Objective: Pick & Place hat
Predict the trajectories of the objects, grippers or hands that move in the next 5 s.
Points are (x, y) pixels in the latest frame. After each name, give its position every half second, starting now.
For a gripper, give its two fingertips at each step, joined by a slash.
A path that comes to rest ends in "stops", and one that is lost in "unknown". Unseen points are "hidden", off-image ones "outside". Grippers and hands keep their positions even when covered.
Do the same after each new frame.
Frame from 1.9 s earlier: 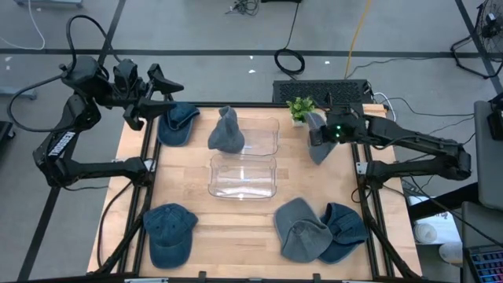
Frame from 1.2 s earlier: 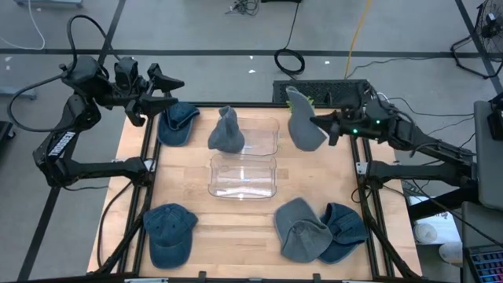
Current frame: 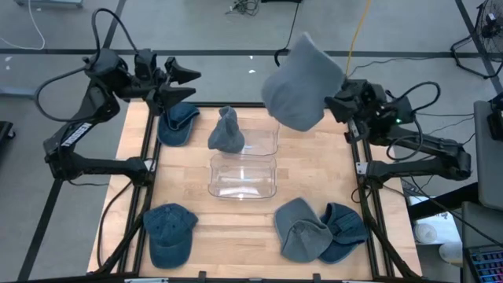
gray baseball cap: (303, 84) (317, 71) (282, 64) (283, 62) (279, 61) (271, 62) (265, 64) (256, 69) (233, 84) (212, 91) (206, 65)
robot's left gripper: (201, 75)/(195, 90) (202, 73)/(195, 87) (219, 72)/(209, 86) (237, 79)/(225, 93) (251, 86)/(238, 101) (250, 91)/(237, 103) (242, 94)/(240, 95) (219, 83)/(219, 83) (200, 76)/(199, 76) (200, 76)/(200, 76) (192, 42)/(192, 42)
robot's right gripper: (326, 95)/(326, 95) (338, 89)/(338, 89) (309, 82)/(309, 82) (309, 81)/(309, 81) (303, 81)/(303, 81) (296, 80)/(296, 80) (292, 81)/(292, 81) (292, 84)/(289, 74) (294, 86)/(293, 71) (297, 62)/(305, 51) (293, 64)/(301, 53)

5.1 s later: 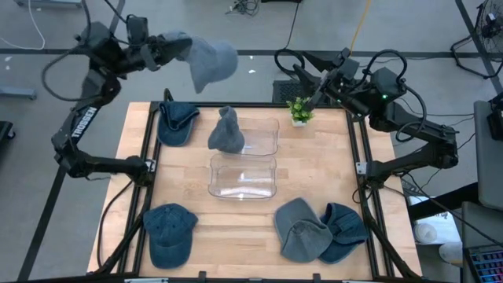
gray baseball cap: (204, 60) (211, 68) (221, 82) (234, 106) (243, 121) (244, 125) (241, 128) stops
robot's left gripper: (190, 41)/(190, 41) (202, 53)/(202, 54) (225, 79)/(225, 80) (246, 104)/(246, 104) (252, 121)/(252, 121) (249, 123)/(249, 123) (244, 122)/(245, 123) (243, 131)/(244, 131) (241, 133)/(241, 133) (240, 124)/(245, 128) (232, 100)/(241, 110)
robot's right gripper: (294, 64)/(302, 53) (296, 61)/(305, 49) (294, 65)/(304, 51) (294, 65)/(304, 52) (294, 66)/(304, 52) (294, 66)/(304, 52) (293, 66)/(303, 52) (292, 67)/(302, 53) (287, 69)/(297, 55) (286, 71)/(296, 57) (283, 78)/(291, 64)

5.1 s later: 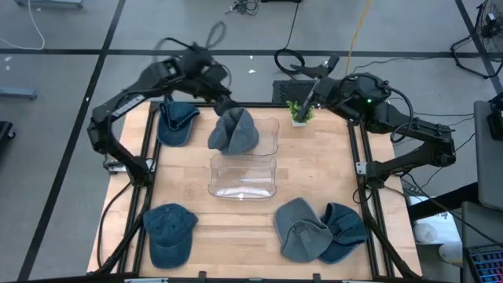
robot's left gripper: (230, 93)/(238, 105) (197, 67)/(201, 85) (160, 68)/(162, 89) (162, 81)/(164, 99) (167, 81)/(168, 98) (167, 81)/(169, 98) (167, 81)/(169, 97) (171, 83)/(173, 97) (174, 84)/(175, 98) (174, 89)/(175, 103) (174, 88)/(175, 103)
robot's right gripper: (282, 80)/(290, 66) (283, 87)/(290, 74) (284, 100)/(290, 88) (285, 112)/(291, 100) (296, 109)/(307, 98) (292, 147)/(300, 142) (311, 176)/(323, 173) (306, 178)/(321, 172) (300, 201)/(314, 194) (302, 208)/(314, 203) (305, 210)/(317, 207)

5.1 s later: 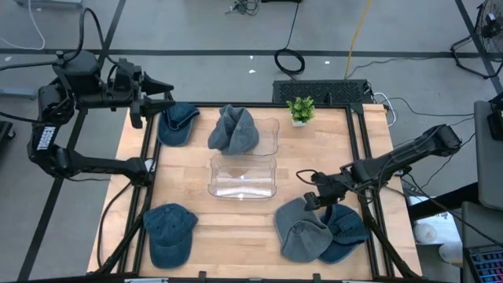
gray baseball cap: (302, 230) (302, 230) (302, 230) (302, 230) (298, 221) (290, 190) (282, 149) (275, 115) (282, 119) (296, 131) (271, 117)
robot's left gripper: (174, 88)/(176, 102) (176, 88)/(178, 102) (178, 88)/(179, 102) (178, 88)/(180, 102) (178, 89)/(180, 101) (178, 89)/(180, 100) (179, 88)/(178, 95) (192, 90)/(190, 91) (210, 85)/(202, 83) (226, 85)/(217, 81) (239, 100)/(230, 95)
robot's right gripper: (304, 210)/(316, 207) (303, 211)/(314, 209) (304, 214)/(315, 212) (308, 216)/(312, 215) (306, 209)/(306, 209) (304, 186)/(304, 186) (301, 138)/(301, 137) (300, 103)/(300, 103) (310, 96)/(310, 96) (325, 108)/(325, 108) (300, 91)/(300, 91)

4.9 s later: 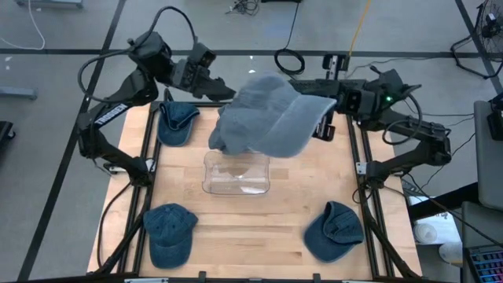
gray baseball cap: (273, 117) (259, 113) (246, 116) (245, 111) (225, 112) (199, 114) (174, 116) (191, 123) (227, 110) (244, 113) (246, 120)
robot's left gripper: (238, 98)/(229, 93) (239, 102)/(231, 97) (234, 96)/(233, 96) (220, 84)/(219, 84) (197, 56)/(197, 56) (171, 53)/(170, 54) (173, 99)/(172, 100) (186, 114)/(186, 115) (222, 100)/(222, 101) (248, 102)/(248, 102) (264, 108)/(265, 108)
robot's right gripper: (303, 94)/(303, 94) (286, 88)/(286, 88) (275, 99)/(275, 99) (277, 103)/(276, 100) (295, 133)/(290, 122) (284, 108)/(285, 99) (277, 99)/(280, 89) (277, 96)/(281, 84) (277, 96)/(281, 83) (280, 85)/(287, 73) (280, 84)/(287, 71)

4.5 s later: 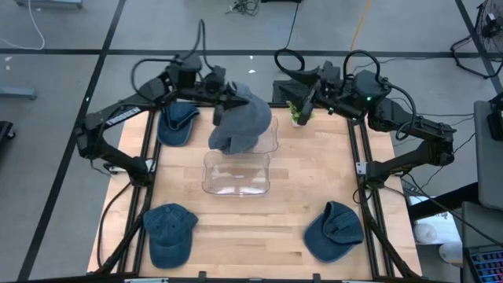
gray baseball cap: (244, 113) (246, 120) (249, 127) (255, 132) stops
robot's left gripper: (248, 102)/(248, 102) (264, 108)/(265, 108) (260, 118)/(261, 118) (265, 125)/(265, 125) (266, 122)/(267, 124) (256, 102)/(262, 114) (248, 93)/(253, 110) (222, 91)/(221, 113) (197, 96)/(194, 122) (193, 119)/(188, 145) (204, 127)/(199, 150)
robot's right gripper: (280, 85)/(287, 73) (280, 84)/(287, 71) (280, 84)/(288, 70) (281, 81)/(289, 68) (281, 83)/(288, 69) (280, 85)/(287, 71) (277, 95)/(287, 77) (276, 104)/(283, 86) (276, 121)/(277, 101) (278, 139)/(278, 119) (295, 183)/(292, 164)

